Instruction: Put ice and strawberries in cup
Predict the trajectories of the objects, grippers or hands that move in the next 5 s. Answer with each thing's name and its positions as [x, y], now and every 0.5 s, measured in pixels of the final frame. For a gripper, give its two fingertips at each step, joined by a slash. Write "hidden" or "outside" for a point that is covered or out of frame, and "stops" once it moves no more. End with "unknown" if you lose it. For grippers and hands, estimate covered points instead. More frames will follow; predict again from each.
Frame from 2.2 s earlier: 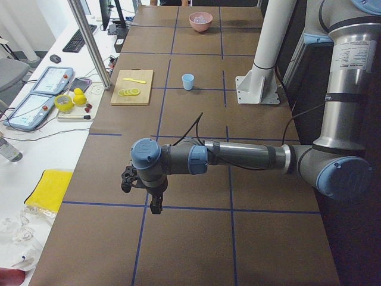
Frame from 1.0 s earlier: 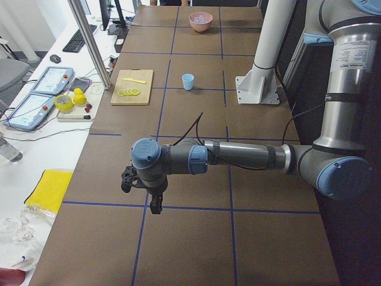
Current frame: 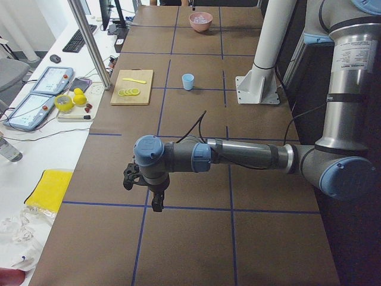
clear ice cube: [198, 20] [198, 20] [198, 20] [198, 20] [198, 20] [198, 20] [198, 20] [198, 20] [198, 19] [196, 15] [194, 12]
robot's right gripper: [195, 13]/[192, 8] [197, 17]/[194, 12] [198, 19]/[194, 15] [198, 21]/[195, 17] [199, 22]/[196, 18] [199, 22]/[196, 19] [200, 22]/[197, 19] [200, 22]/[197, 19] [199, 22]/[197, 20] [198, 21]/[197, 20] [195, 15]/[194, 14]

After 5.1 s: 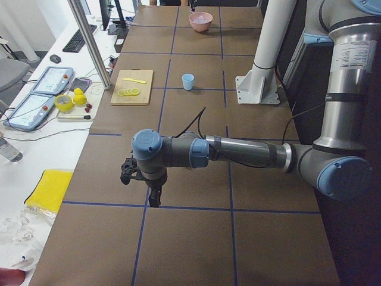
clear ice cube: [193, 11] [185, 14] [180, 22] [182, 39] [187, 56] [188, 68] hidden hidden hidden hidden hidden
robot's right gripper: [194, 13]/[193, 12] [184, 10]/[183, 9] [179, 24]/[179, 23] [182, 42]/[182, 40] [187, 58]/[188, 57] [189, 71]/[189, 69] [189, 77]/[189, 75] [190, 78]/[190, 76] [190, 78]/[190, 75] [190, 78]/[190, 75] [184, 71]/[185, 66]

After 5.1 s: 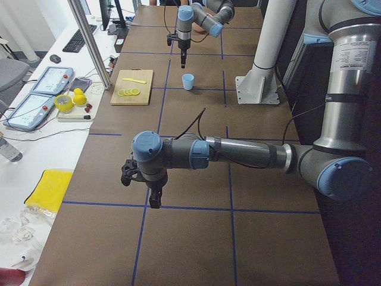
robot's right gripper: [183, 69]/[184, 62] [182, 59]/[183, 52] [181, 39]/[180, 33] [187, 24]/[184, 18] [195, 18]/[191, 13] [202, 19]/[198, 14] [202, 18]/[199, 14] [204, 19]/[201, 16] [205, 21]/[202, 18] stops

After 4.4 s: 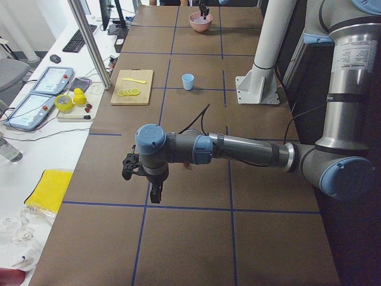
clear ice cube: [205, 21] [205, 21] [205, 21] [205, 21] [205, 21] [205, 21] [205, 21] [205, 21] [203, 19] [199, 14] [192, 18]
robot's right gripper: [205, 22]/[203, 19] [206, 22]/[203, 19] [206, 23]/[203, 21] [206, 24]/[204, 21] [207, 24]/[204, 21] [206, 24]/[203, 21] [206, 24]/[204, 22] [206, 24]/[204, 22] [205, 23]/[204, 22] [201, 18]/[200, 17] [189, 16]/[189, 15]

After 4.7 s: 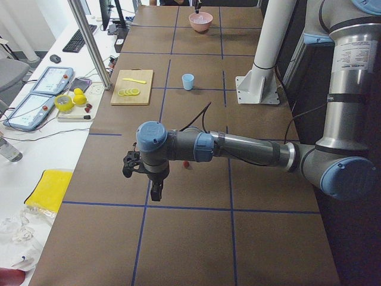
clear ice cube: [198, 12] [188, 22] [178, 32] [182, 50] [185, 67] [187, 71] [189, 76] hidden hidden hidden hidden
robot's right gripper: [197, 15]/[197, 14] [184, 20]/[183, 19] [179, 35]/[178, 33] [181, 52]/[180, 50] [185, 69]/[185, 67] [188, 74]/[187, 72] [189, 78]/[188, 76] [189, 78]/[188, 76] [189, 79]/[188, 75] [190, 78]/[187, 71] [187, 70]/[185, 62]

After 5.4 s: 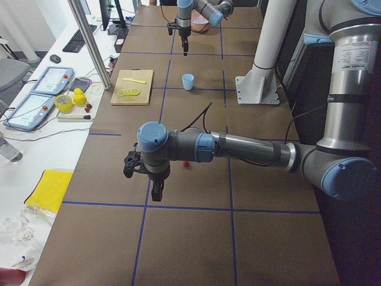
robot's left gripper: [160, 198]/[164, 176] [159, 196]/[163, 174] [159, 196]/[163, 174] [160, 194]/[163, 173] [162, 192]/[165, 171] [163, 189]/[166, 168] [163, 188]/[166, 167] stops
robot's right gripper: [186, 56]/[184, 48] [181, 36]/[179, 29] [184, 21]/[181, 15] [193, 16]/[189, 10] [200, 12]/[195, 7] [203, 15]/[198, 10] [203, 16]/[199, 12] [203, 17]/[199, 13] [204, 19]/[200, 15] stops

